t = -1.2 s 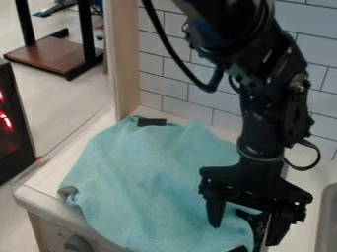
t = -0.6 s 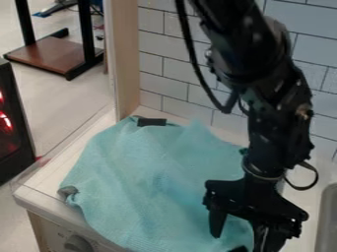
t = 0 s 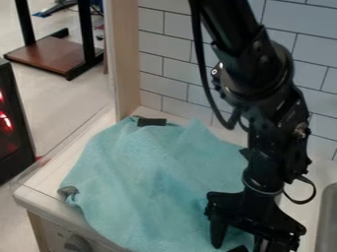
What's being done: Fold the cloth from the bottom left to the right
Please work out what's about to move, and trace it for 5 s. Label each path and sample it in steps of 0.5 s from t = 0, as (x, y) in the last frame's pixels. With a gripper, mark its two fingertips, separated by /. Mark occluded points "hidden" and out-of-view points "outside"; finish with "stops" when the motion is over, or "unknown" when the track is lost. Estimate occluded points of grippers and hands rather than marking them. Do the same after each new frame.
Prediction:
light blue cloth: (162, 183) (164, 183) (165, 182) (160, 177) (155, 173) (152, 171) stops
black robot gripper: (216, 248)/(270, 250) (226, 250)/(254, 250) (233, 250)/(249, 250) (220, 218)/(233, 218) (206, 185)/(218, 185) (188, 169)/(198, 169) (166, 164)/(176, 166) (150, 160)/(168, 164) (139, 156)/(170, 163) (129, 149)/(172, 157) (124, 129)/(172, 136)

